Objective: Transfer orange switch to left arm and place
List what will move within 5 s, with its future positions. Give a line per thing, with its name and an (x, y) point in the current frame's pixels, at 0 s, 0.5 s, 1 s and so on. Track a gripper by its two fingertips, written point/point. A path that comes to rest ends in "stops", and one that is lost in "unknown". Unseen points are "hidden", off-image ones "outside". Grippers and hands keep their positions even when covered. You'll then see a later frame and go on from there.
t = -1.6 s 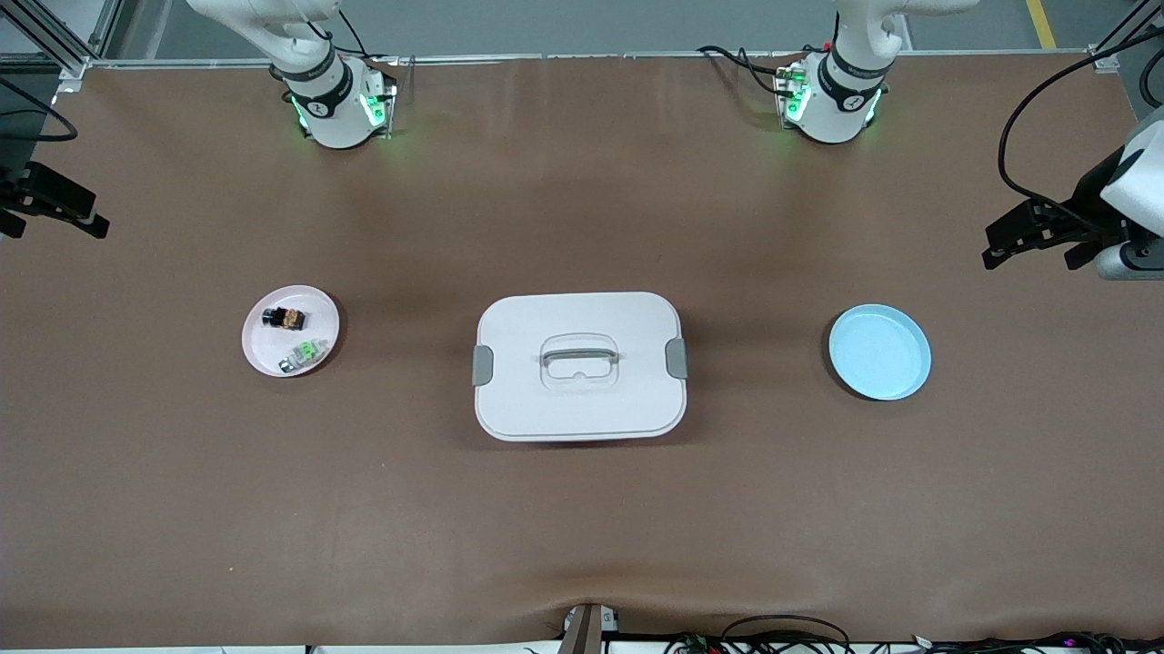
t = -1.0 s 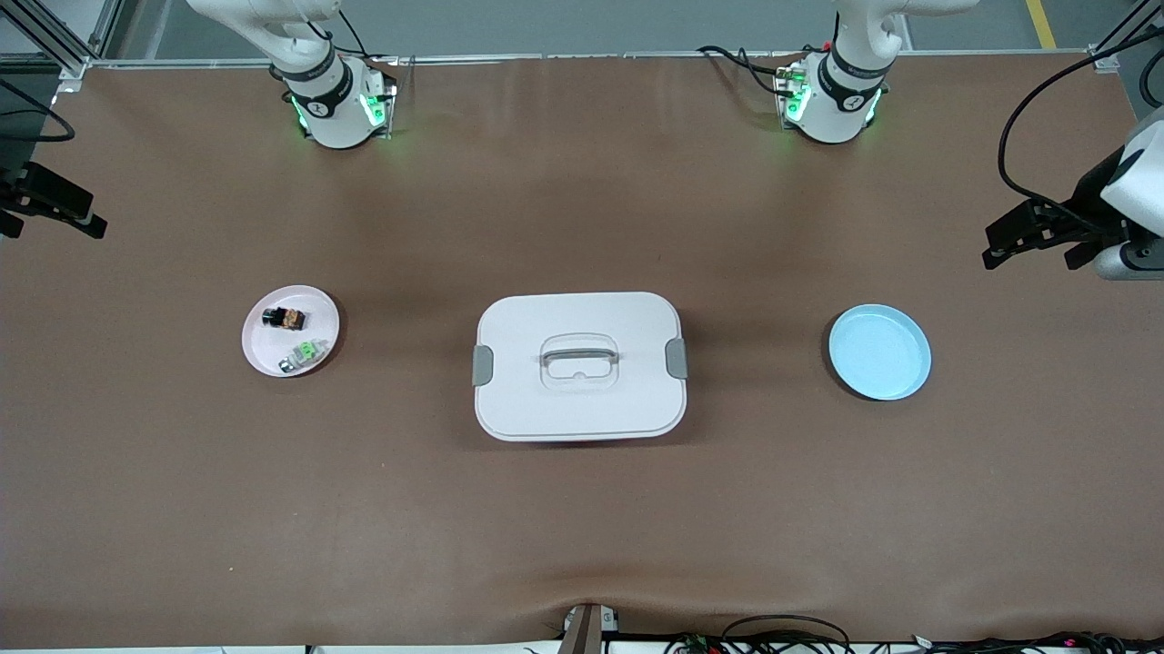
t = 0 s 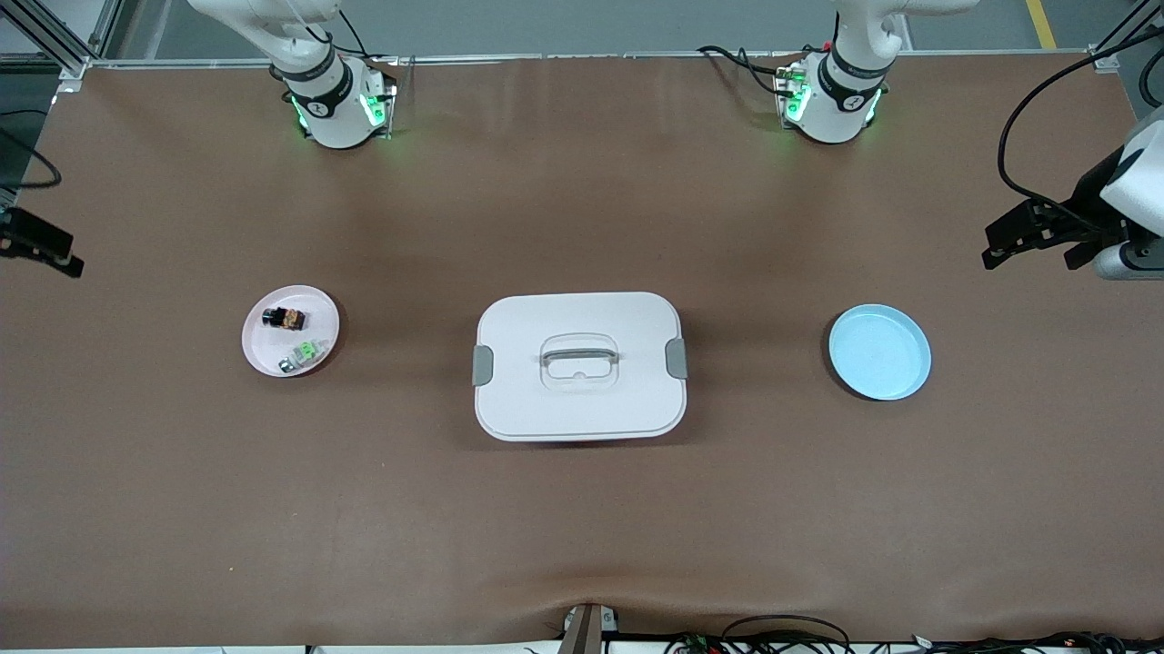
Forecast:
robot's left gripper: (988, 263)/(1063, 264) (988, 263)/(1064, 264) (986, 262)/(1061, 262) (980, 261)/(1055, 262) (975, 264)/(1049, 265) (972, 267)/(1045, 267) (972, 267)/(1045, 267) (971, 266)/(1044, 267) (966, 266)/(1038, 267) (958, 265)/(1029, 267) (943, 262)/(1014, 266)
robot's right gripper: outside/(77, 271) (24, 312)/(102, 310) (32, 342)/(104, 341) (115, 347)/(170, 350) (166, 338)/(215, 341) (206, 316)/(250, 321) (242, 319)/(286, 321) (246, 322)/(291, 323) (255, 321)/(299, 321) stops

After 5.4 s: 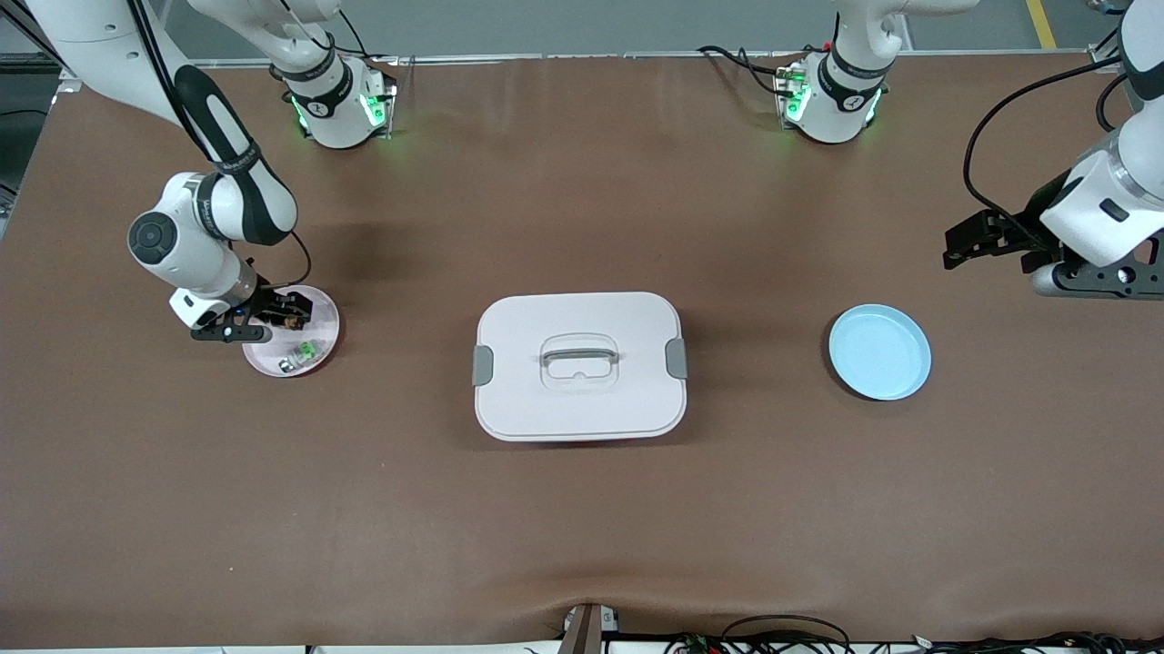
orange and black switch: (287, 316) (287, 314) (320, 314) (375, 311) (440, 294) (488, 286) (537, 299) (593, 317) (621, 313) (627, 304) (634, 296)
robot's left gripper: (947, 263)/(1019, 267) (947, 265)/(1018, 268) (948, 267)/(1018, 270) (948, 269)/(1018, 272) (938, 265)/(1010, 272) (878, 240)/(946, 258) (859, 226)/(921, 250) (824, 209)/(876, 241) (741, 219)/(792, 253) (702, 266)/(745, 293) (666, 277)/(708, 301)
robot's right gripper: (262, 317)/(304, 317) (265, 315)/(297, 318) (302, 299)/(331, 316) (357, 289)/(383, 316) (432, 272)/(452, 308) (490, 257)/(505, 300) (533, 265)/(541, 315) (603, 291)/(606, 343) (633, 278)/(633, 332) (644, 265)/(643, 320) (646, 262)/(645, 318)

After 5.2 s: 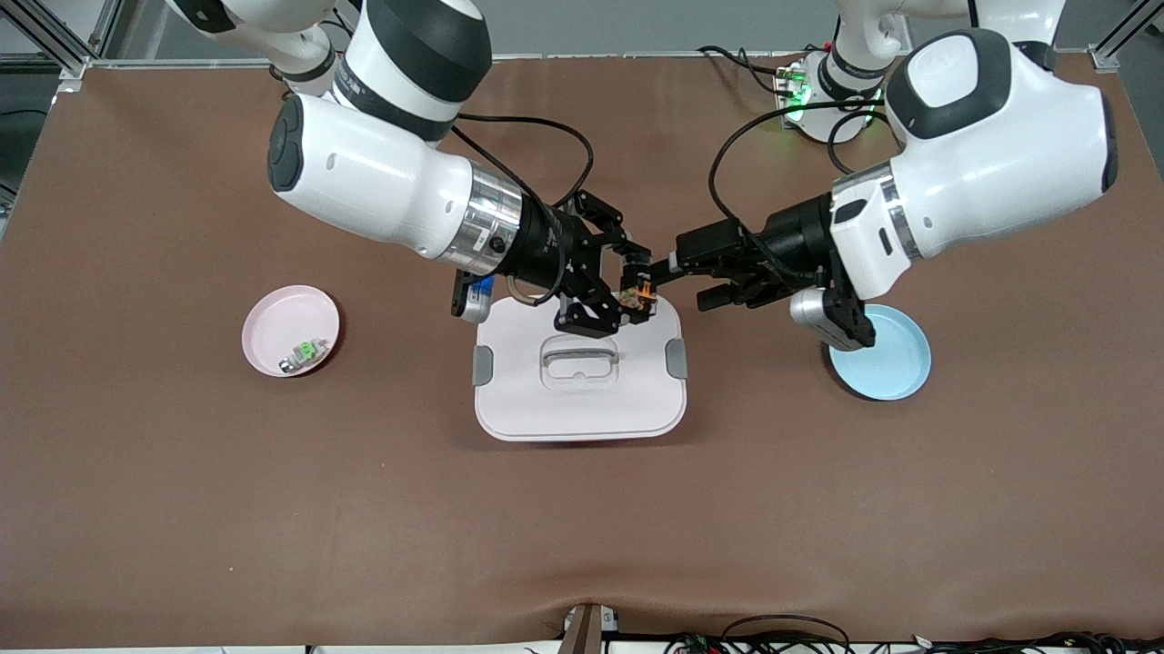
orange and black switch: (637, 292) (637, 292) (637, 292) (638, 296) (641, 304) (644, 309) (683, 304) (766, 285) (858, 265) (948, 256) (947, 308)
robot's left gripper: (652, 277)/(695, 301) (630, 269)/(675, 295) (613, 264)/(662, 292) (613, 274)/(646, 292) (617, 279)/(638, 291) (621, 284)/(642, 295) (637, 288)/(657, 299) (742, 259)/(763, 270) (844, 223)/(870, 228) (914, 244)/(936, 233) (933, 320)/(947, 300)
robot's right gripper: (647, 260)/(645, 317) (647, 260)/(645, 317) (647, 261)/(645, 318) (648, 264)/(646, 321) (651, 269)/(648, 325) (646, 262)/(641, 337) (602, 265)/(607, 338) (506, 244)/(544, 294) (321, 274)/(375, 298) (175, 316)/(248, 314) (96, 325)/(170, 325)

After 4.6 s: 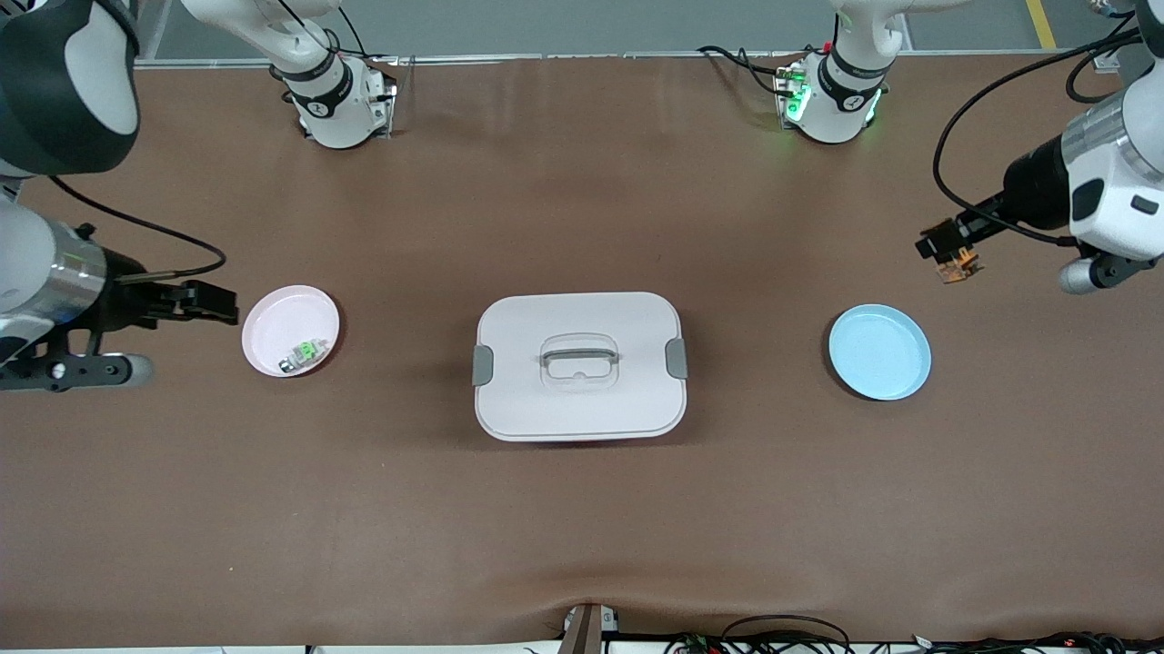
orange and black switch: (957, 263) (946, 316) (924, 351) (913, 349) (903, 348) (896, 345) (892, 346) (887, 350) stops
robot's left gripper: (921, 252)/(943, 240) (930, 330)/(943, 309) (912, 365)/(917, 343) (919, 375)/(920, 354) (895, 370)/(893, 350) (888, 355)/(887, 336) (883, 355)/(882, 337) (877, 361)/(876, 342) (876, 362)/(875, 341) (881, 378)/(879, 334) (883, 381)/(880, 336)
robot's right gripper: (159, 320)/(233, 316) (91, 324)/(165, 324) (67, 309)/(141, 312) (45, 303)/(120, 307) (39, 298)/(115, 302) (36, 292)/(112, 297) (49, 286)/(123, 291) (57, 268)/(126, 273) (36, 264)/(107, 271) (26, 258)/(98, 265) (26, 257)/(98, 265)

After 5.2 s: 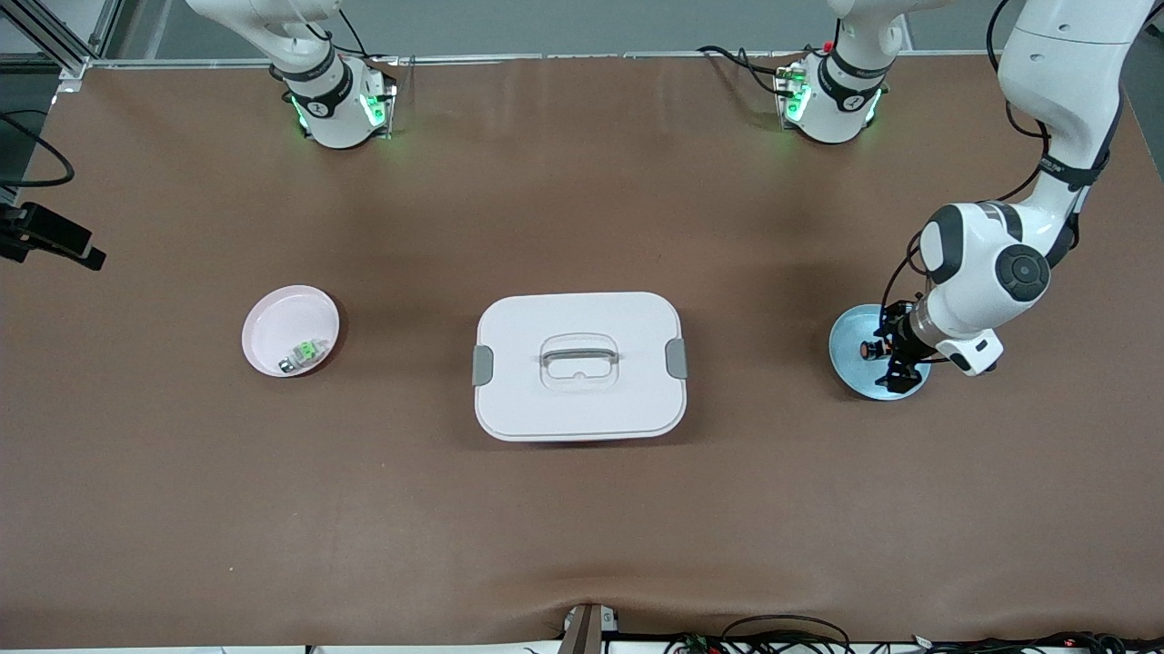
robot's left gripper: (880, 383)/(878, 338) (860, 379)/(878, 341) (841, 367)/(881, 351) (833, 362)/(878, 356) (831, 365)/(876, 359) (857, 371)/(906, 366) (892, 363)/(948, 359) (923, 339)/(986, 336) (948, 279)/(1015, 278) (958, 254)/(1027, 254) (979, 243)/(1052, 243)
robot's right gripper: (28, 255)/(99, 262) (40, 244)/(110, 251) (51, 244)/(122, 248) (52, 245)/(124, 244) (38, 249)/(113, 249) (32, 253)/(108, 253) stops

